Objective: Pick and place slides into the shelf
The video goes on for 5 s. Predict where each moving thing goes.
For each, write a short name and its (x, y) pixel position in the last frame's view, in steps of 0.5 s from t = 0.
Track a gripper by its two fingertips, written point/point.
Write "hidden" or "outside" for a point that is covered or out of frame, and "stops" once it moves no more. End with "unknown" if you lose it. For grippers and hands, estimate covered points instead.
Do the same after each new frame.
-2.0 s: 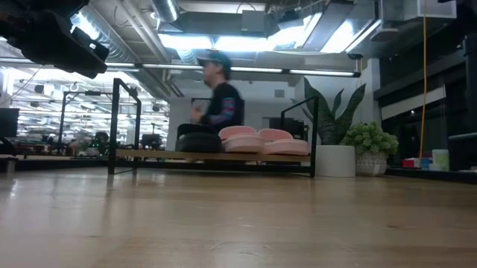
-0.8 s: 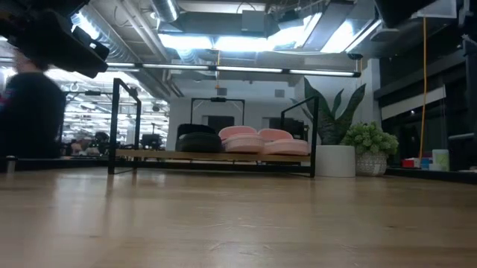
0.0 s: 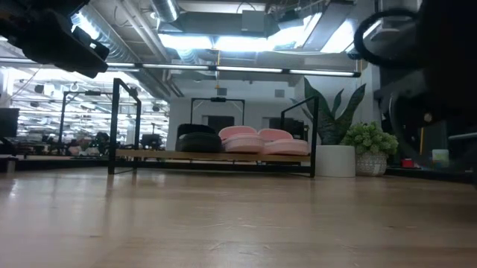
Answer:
robot's left gripper: (106, 69)/(106, 69) (105, 72)/(105, 72) (104, 73)/(104, 73) (102, 79)/(102, 79) stops
robot's right gripper: outside outside outside (439, 185)/(447, 166) (438, 176)/(445, 158) (425, 147)/(434, 135) outside outside outside outside outside

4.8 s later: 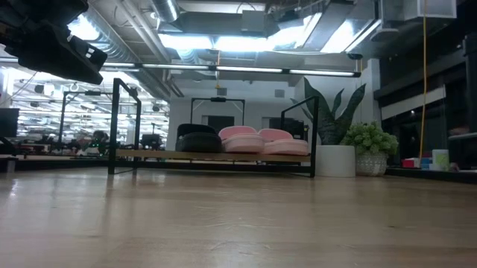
black slide sandal: hidden hidden hidden hidden hidden (436, 108) (362, 66) (277, 47) (193, 41) (135, 53) (165, 72)
robot's left gripper: (101, 82)/(101, 82) (101, 82)/(101, 82) (101, 82)/(101, 82) (101, 82)/(101, 82) (99, 86)/(99, 86) (99, 85)/(99, 85) (94, 72)/(94, 72) (57, 34)/(57, 34) (26, 22)/(26, 22) (15, 0)/(15, 0) (100, 18)/(100, 18)
robot's right gripper: outside outside outside outside outside outside (408, 101)/(424, 101) (262, 55)/(280, 66) (105, 40)/(124, 57) (127, 65)/(136, 77) (155, 90)/(160, 98)

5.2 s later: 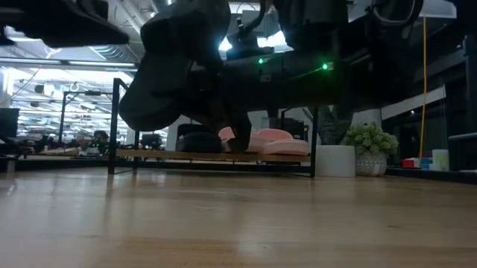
black slide sandal: (167, 70) (168, 67) (167, 60) (164, 59) (164, 61) (164, 63) (164, 63) (163, 63) (164, 57) (165, 43) (168, 40)
robot's left gripper: (126, 40)/(126, 40) (136, 12)/(131, 15) (147, 19)/(142, 29) (152, 7)/(149, 25) (165, 11)/(164, 32) (172, 23)/(170, 44) (170, 26)/(168, 44) (169, 33)/(169, 34) (168, 32)/(168, 32) (166, 21)/(166, 22) (166, 21)/(166, 21)
robot's right gripper: (153, 85)/(158, 93) (152, 86)/(157, 94) (150, 76)/(155, 83) (147, 79)/(152, 86) (146, 77)/(151, 84) (147, 77)/(151, 84) (146, 77)/(150, 84) (145, 77)/(150, 84) (135, 70)/(145, 85) (128, 59)/(140, 80) (115, 68)/(130, 89)

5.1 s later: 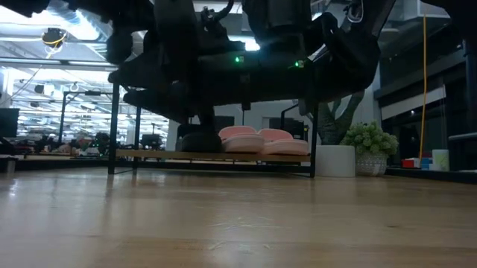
black slide sandal: (168, 40) (170, 39) (174, 46) (178, 54) (173, 71) (165, 85) (157, 97) (156, 112) (151, 127) (150, 132) (152, 134)
robot's left gripper: (168, 23)/(168, 23) (178, 4)/(178, 4) (191, 19)/(191, 19) (183, 35)/(183, 35) (175, 62)/(175, 62) (169, 76)/(169, 76) (161, 87)/(161, 87) (162, 98)/(162, 98) (160, 109)/(160, 109) (167, 114)/(166, 117) (169, 111)/(168, 118)
robot's right gripper: (112, 74)/(125, 92) (120, 101)/(121, 102) (118, 112)/(119, 112) (121, 123)/(121, 123) (125, 128)/(125, 128) (126, 131)/(126, 131) stops

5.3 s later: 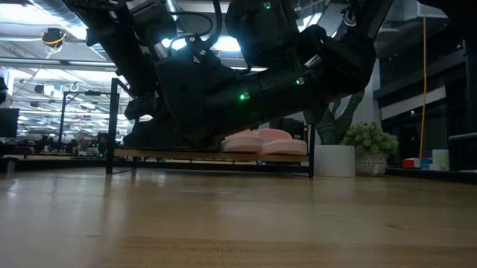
robot's left gripper: (169, 110)/(167, 118) (176, 103)/(173, 112) (191, 68)/(189, 76) (169, 7)/(169, 7) (129, 13)/(129, 13) (107, 26)/(107, 26) (115, 67)/(115, 67) (120, 68)/(120, 68) stops
robot's right gripper: (127, 135)/(127, 136) (127, 136)/(128, 136) (128, 122)/(129, 122) outside outside outside (362, 4)/(361, 4) (372, 47)/(372, 47) (373, 53)/(370, 55) (374, 53)/(371, 55) (396, 30)/(392, 32)

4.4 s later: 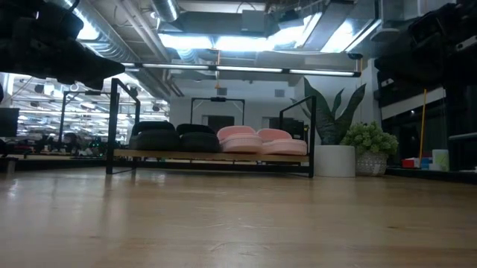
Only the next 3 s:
robot's right gripper: (373, 53)/(370, 55) (392, 32)/(388, 33) (403, 30)/(398, 32) (402, 34)/(398, 36) stops

